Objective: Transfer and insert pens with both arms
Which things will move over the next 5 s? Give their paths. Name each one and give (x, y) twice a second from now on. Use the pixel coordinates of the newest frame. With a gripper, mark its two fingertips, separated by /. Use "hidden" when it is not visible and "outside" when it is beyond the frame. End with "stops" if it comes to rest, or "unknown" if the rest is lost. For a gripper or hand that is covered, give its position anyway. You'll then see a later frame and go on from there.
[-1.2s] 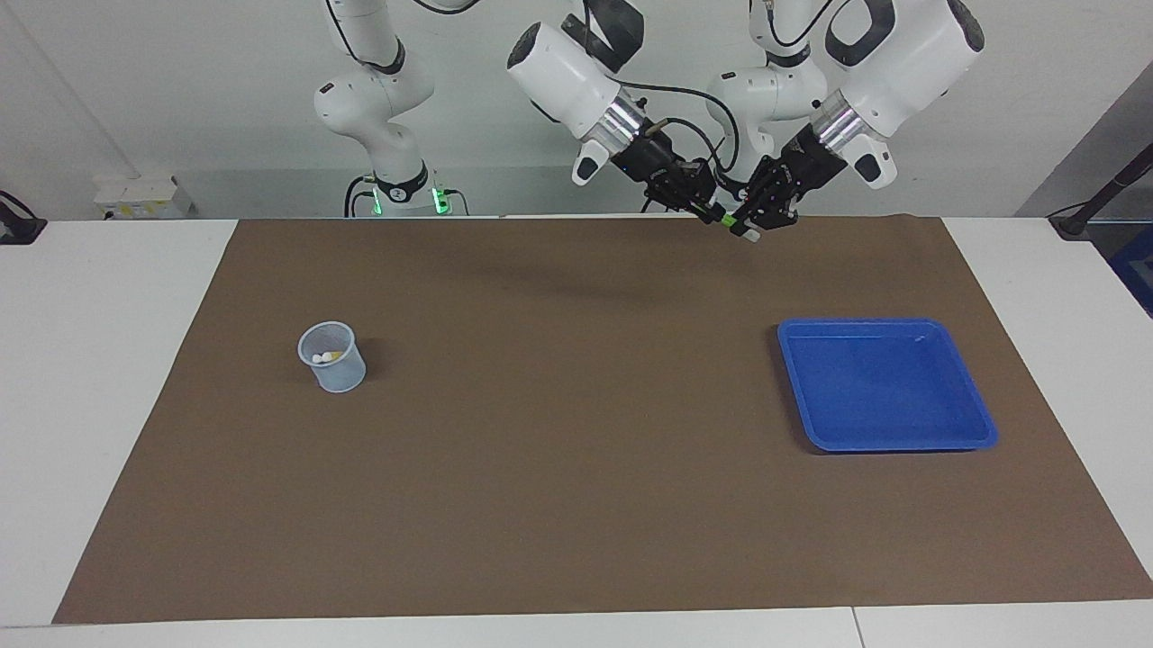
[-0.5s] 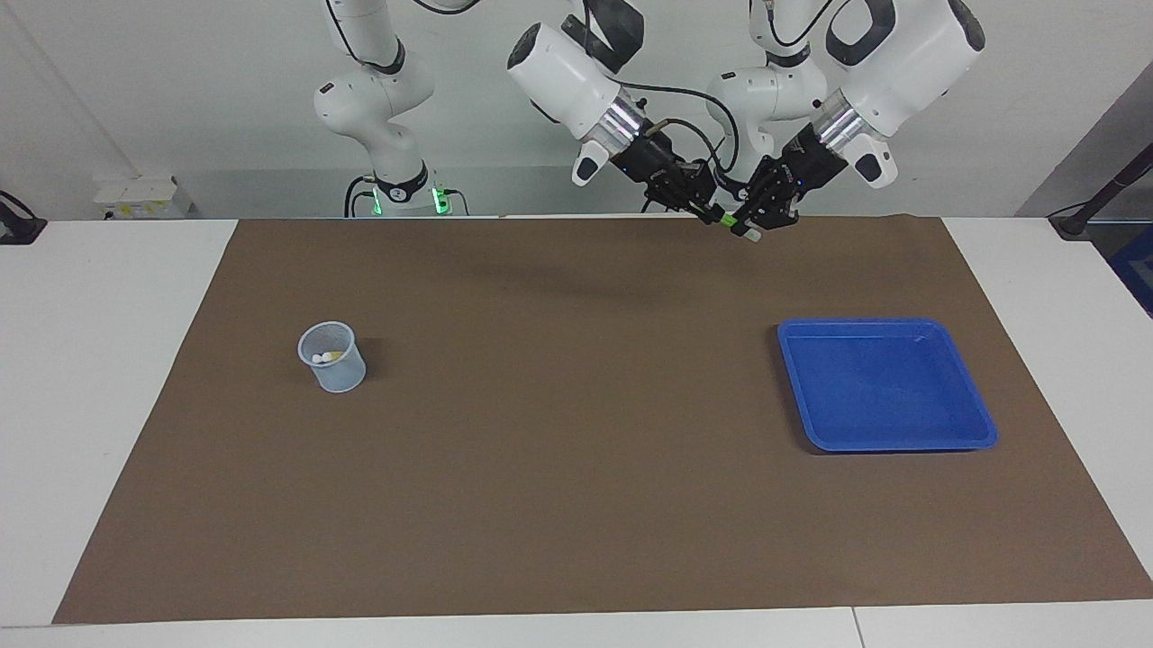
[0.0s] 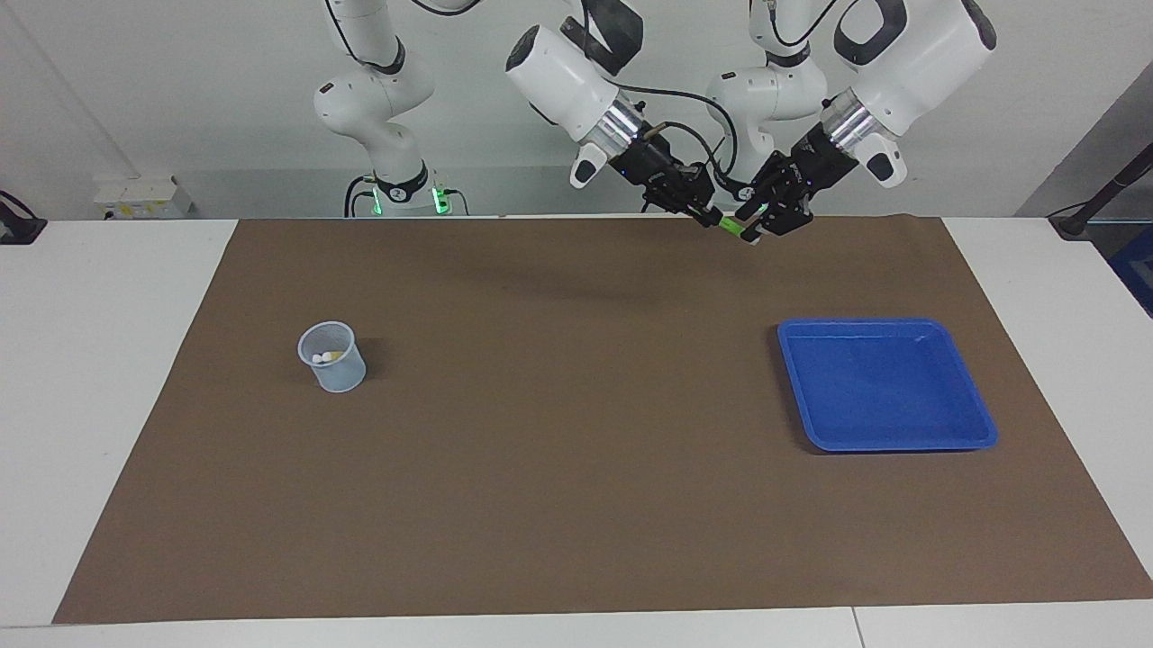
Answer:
green pen: (730, 225) (684, 252) (558, 286) (408, 300) (339, 315) (328, 336) (333, 363) stops
robot's left gripper: (747, 239)/(741, 220) (758, 244)/(747, 209) (810, 242)/(815, 218) (842, 231)/(875, 217) (871, 222)/(918, 215) (890, 227)/(941, 219) (882, 232)/(937, 225) (903, 240)/(959, 234) (892, 259)/(949, 253) (886, 257)/(944, 253) (880, 258)/(940, 255)
robot's right gripper: (713, 223)/(721, 221) (678, 250)/(687, 248) (559, 290)/(569, 288) (381, 305)/(392, 300) (335, 317)/(345, 312) (324, 332)/(334, 326) (309, 339)/(342, 320) (298, 339)/(350, 310) (301, 322)/(358, 295) (310, 262)/(371, 240) (307, 284)/(371, 265)

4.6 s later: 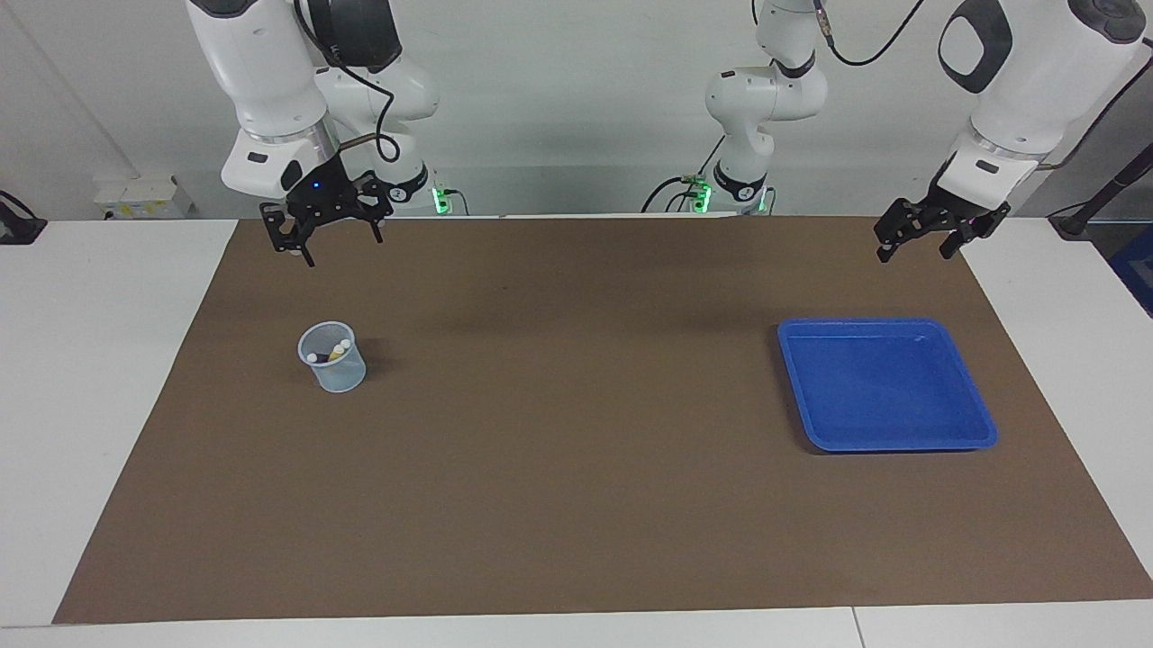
robot's right gripper: (314, 262)/(376, 241) (305, 289)/(369, 271) (308, 292)/(372, 272) (308, 292)/(371, 272) (308, 292)/(372, 273) (302, 291)/(367, 275) (301, 290)/(366, 273) (291, 276)/(357, 266) (269, 270)/(336, 263) stops

